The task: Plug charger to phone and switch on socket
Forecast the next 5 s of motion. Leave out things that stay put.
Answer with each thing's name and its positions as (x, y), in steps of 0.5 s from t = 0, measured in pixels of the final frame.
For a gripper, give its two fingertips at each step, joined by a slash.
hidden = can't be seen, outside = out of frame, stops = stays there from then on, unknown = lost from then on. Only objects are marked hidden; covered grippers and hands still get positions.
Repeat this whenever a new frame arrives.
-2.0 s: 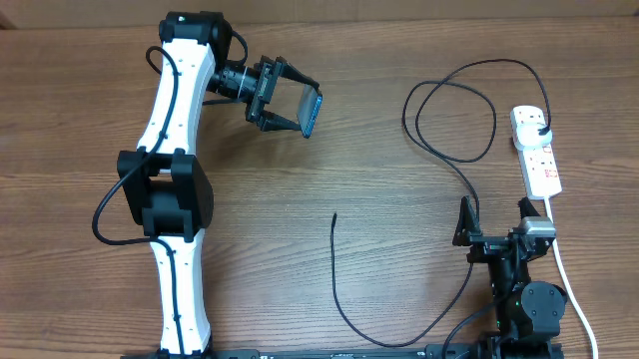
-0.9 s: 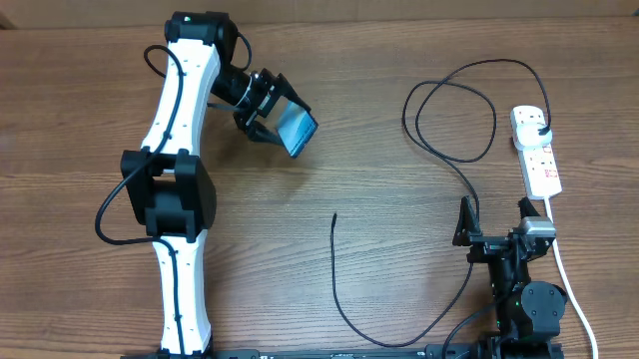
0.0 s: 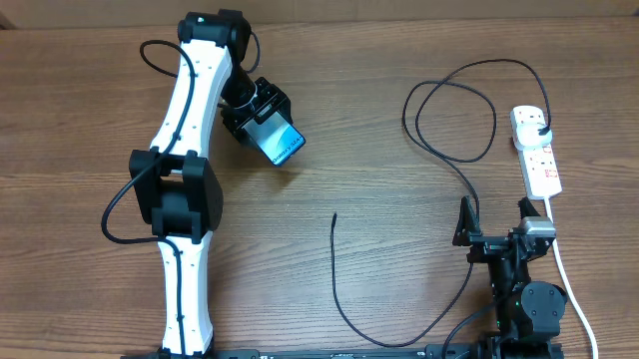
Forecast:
blue-screen smartphone: (275, 137) (276, 135) (276, 132) (276, 132) (276, 131) (277, 131) (277, 130) (280, 130) (298, 134) (315, 138) (331, 141)
robot's left gripper: (263, 147)/(289, 124) (264, 144)/(289, 120) (264, 142)/(289, 118) (265, 141)/(289, 117) (265, 141)/(289, 117) (265, 141)/(289, 117) (265, 141)/(289, 116) (266, 140)/(289, 115) (275, 143)/(297, 116) (303, 148)/(325, 122) (325, 154)/(345, 126)
robot's right gripper: (467, 199)/(520, 200) (468, 199)/(521, 199) (461, 201)/(514, 199) (461, 203)/(514, 199) (462, 187)/(516, 185) (417, 150)/(455, 144) (406, 134)/(430, 151) (371, 133)/(392, 150) (346, 142)/(369, 156) stops

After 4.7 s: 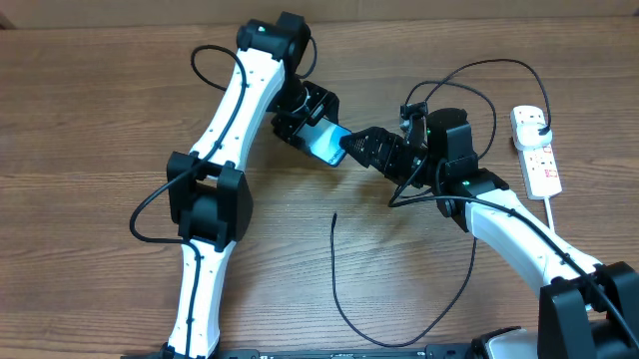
blue-screen smartphone: (323, 140) (337, 142) (351, 144) (358, 147) (363, 150) stops
robot's left gripper: (314, 151)/(335, 124) (333, 156)/(353, 128) (346, 157)/(366, 129) (355, 161)/(376, 133) (358, 161)/(379, 133) stops
robot's right gripper: (343, 143)/(368, 157) (345, 142)/(371, 158) (350, 144)/(373, 159) (356, 144)/(375, 158) (360, 146)/(373, 156) (363, 148)/(370, 154) (364, 148)/(371, 153) (367, 150)/(372, 154) stops

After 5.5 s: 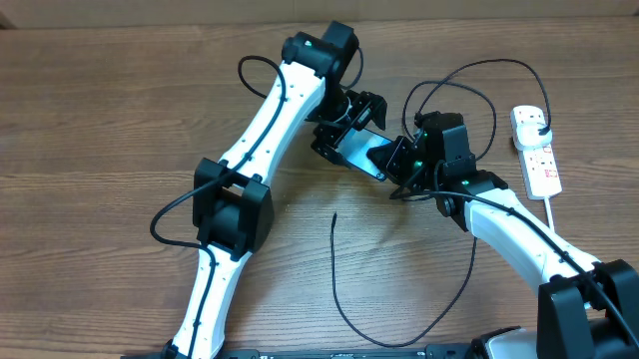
blue-screen smartphone: (367, 153) (372, 153) (365, 121) (358, 89) (358, 85) (358, 81) stops
robot's left gripper: (350, 164)/(380, 127) (299, 138)/(329, 99) (298, 87)/(327, 46) (312, 81)/(338, 37) (310, 75)/(337, 31) (326, 79)/(354, 33) (335, 85)/(363, 37) (340, 88)/(368, 40) (344, 88)/(371, 43) (347, 82)/(367, 49) (348, 80)/(365, 51)
robot's right gripper: (371, 155)/(372, 155) (379, 154)/(379, 154) (369, 121)/(369, 121) (368, 94)/(368, 94) (368, 86)/(368, 86) stops

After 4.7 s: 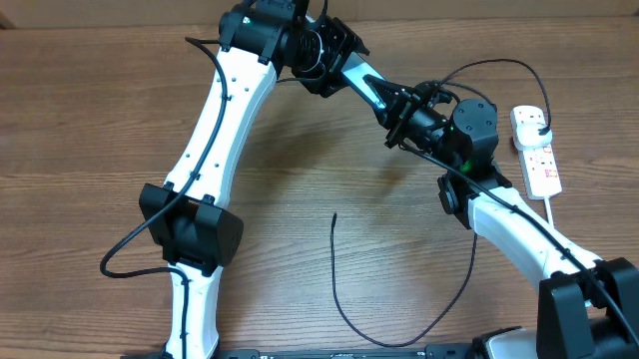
blue-screen smartphone: (359, 77) (359, 77) (359, 77) (359, 77) (361, 76) (362, 75) (364, 71) (365, 69) (366, 68) (368, 66) (370, 63)
robot's left gripper: (348, 80)/(365, 51) (348, 80)/(365, 51) (349, 76)/(362, 55) (351, 72)/(359, 59) (354, 68)/(359, 59) (355, 67)/(360, 59) (358, 58)/(364, 48) (358, 56)/(368, 43) (359, 54)/(368, 42) (358, 52)/(366, 42) (362, 47)/(365, 43)
robot's right gripper: (364, 83)/(364, 83) (364, 83)/(364, 83) (364, 83)/(364, 83) (363, 84)/(363, 84) (365, 83)/(365, 83) (366, 82)/(365, 82) (369, 75)/(369, 75) (369, 76)/(369, 76) (372, 74)/(372, 74) stops

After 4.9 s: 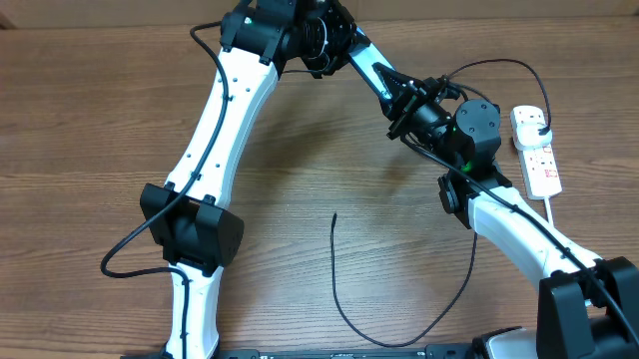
blue-screen smartphone: (369, 64) (373, 61) (378, 56) (380, 53) (382, 50) (383, 49) (384, 49) (342, 63) (303, 95) (293, 112) (300, 109)
robot's left gripper: (362, 47)/(365, 43) (364, 43)/(367, 40) (371, 33)/(373, 30) (372, 30)/(377, 24) (375, 26)/(376, 25) (375, 26)/(376, 25) (374, 23)/(375, 23) (336, 34)/(337, 33) (303, 75)/(304, 74) (314, 95)/(314, 95) (317, 93)/(317, 94)
robot's right gripper: (373, 72)/(373, 72) (375, 70)/(375, 70) (379, 63)/(379, 63) (380, 61)/(380, 61) (382, 60)/(382, 60) (383, 59)/(380, 62) (388, 49)/(367, 81) (382, 52)/(360, 96) (355, 111)/(366, 145) (351, 163)/(380, 178) (354, 167)/(385, 178)

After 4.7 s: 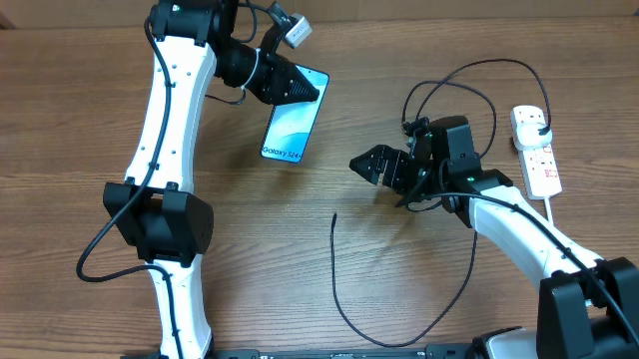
blue-screen smartphone: (295, 114) (304, 106) (314, 98) (318, 95) (312, 82) (302, 74) (295, 78) (299, 84) (295, 80) (282, 75) (282, 71)
robot's left gripper: (316, 94)/(316, 94) (320, 93)/(320, 93) (333, 78)/(333, 79) (335, 74)/(335, 75) (332, 55)/(332, 55) (311, 44)/(311, 44) (298, 60)/(298, 60) (305, 61)/(305, 61) (299, 58)/(299, 58) (284, 52)/(284, 52) (283, 48)/(284, 47)
robot's right gripper: (354, 165)/(384, 178) (354, 170)/(386, 180) (359, 170)/(393, 179) (362, 169)/(397, 178) (358, 170)/(394, 180) (337, 193)/(376, 196) (325, 214)/(368, 208) (326, 222)/(370, 214) (321, 222)/(365, 220) (321, 225)/(364, 226) (327, 226)/(354, 227)

